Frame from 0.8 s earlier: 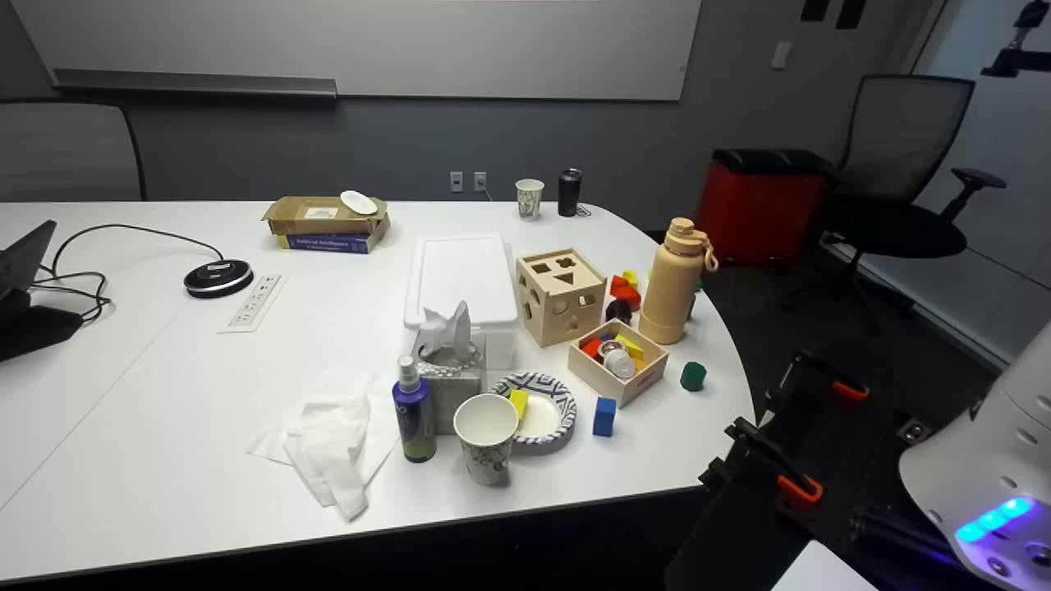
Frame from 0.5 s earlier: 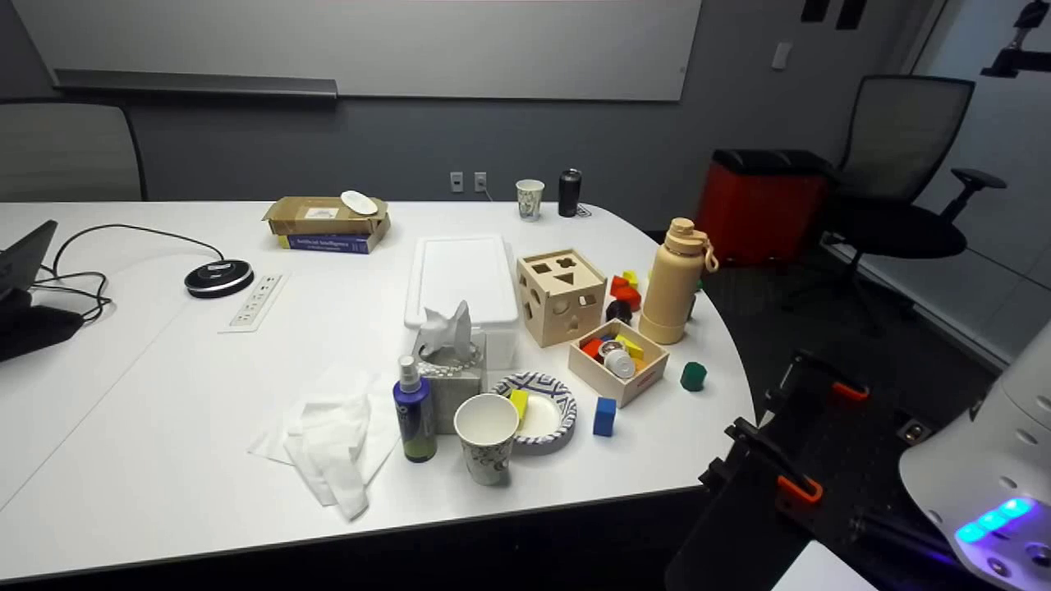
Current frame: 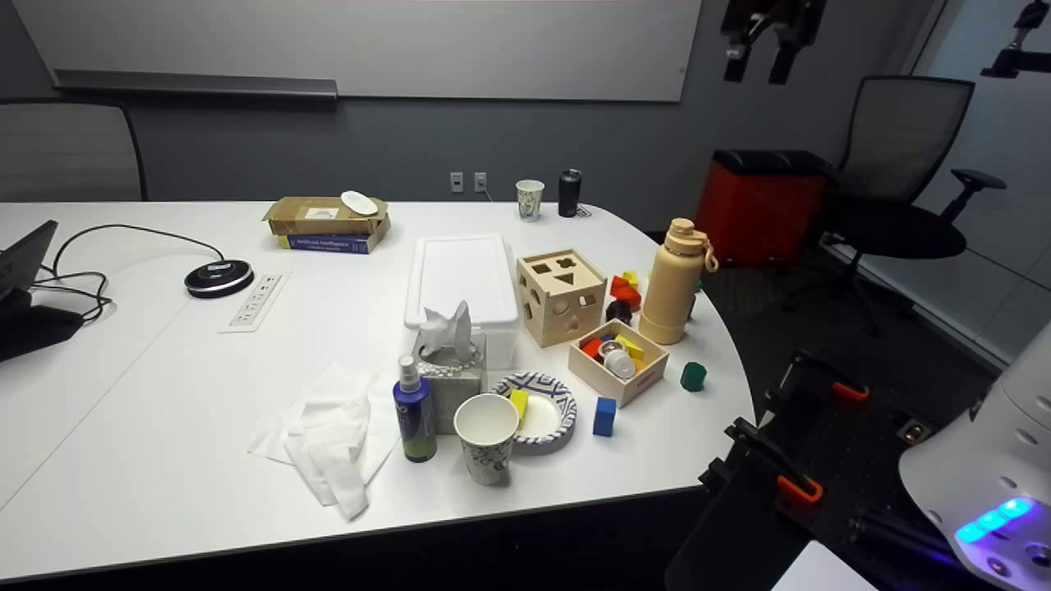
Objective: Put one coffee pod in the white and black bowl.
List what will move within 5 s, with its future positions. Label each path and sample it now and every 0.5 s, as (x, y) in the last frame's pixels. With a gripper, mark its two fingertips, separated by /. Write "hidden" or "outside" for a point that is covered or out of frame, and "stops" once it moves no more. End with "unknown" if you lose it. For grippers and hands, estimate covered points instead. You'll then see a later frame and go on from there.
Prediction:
white coffee pod: (621, 364) (621, 364) (621, 364) (621, 364) (621, 364) (621, 364) (625, 363) (627, 359) (620, 356) (607, 352) (575, 370)
gripper: (775, 80)/(735, 78) (693, 205)/(649, 207) (683, 294)/(641, 304) (669, 341)/(628, 355) (649, 345)/(608, 359) (650, 348)/(609, 362) (640, 356)/(616, 363) (634, 358)/(622, 362) (635, 345)/(622, 349) (615, 343)/(602, 349) (580, 363)/(569, 371)

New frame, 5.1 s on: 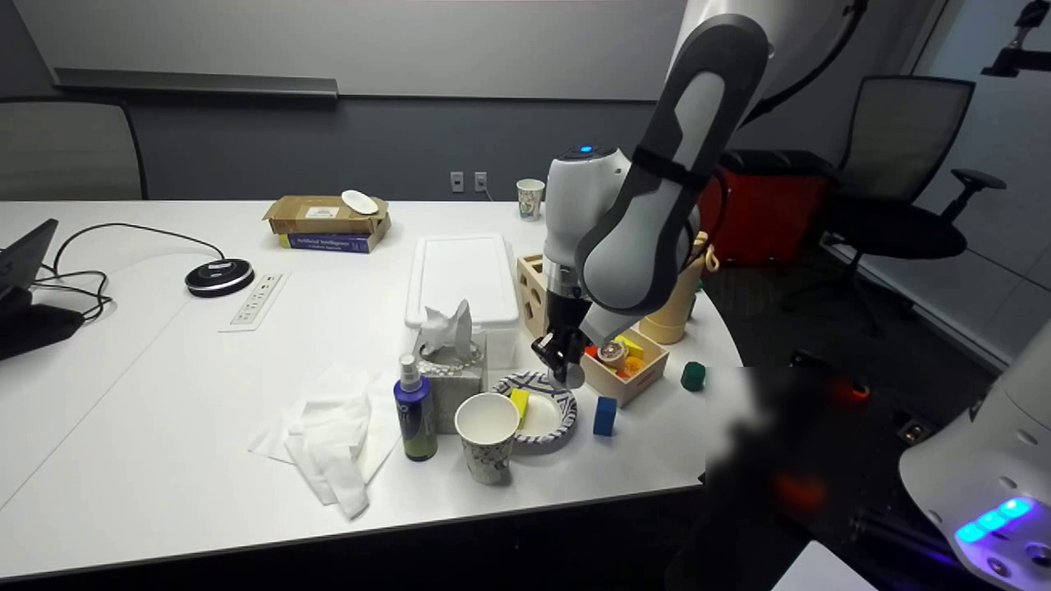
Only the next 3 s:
white coffee pod: (567, 376) (547, 381) (528, 386) (516, 394) (532, 408) stops
gripper: (572, 368)/(561, 376) (544, 380)/(533, 389) (518, 383)/(506, 391) (518, 384)/(506, 392) (545, 380)/(512, 399) (550, 366)/(510, 388) (594, 319)/(554, 340)

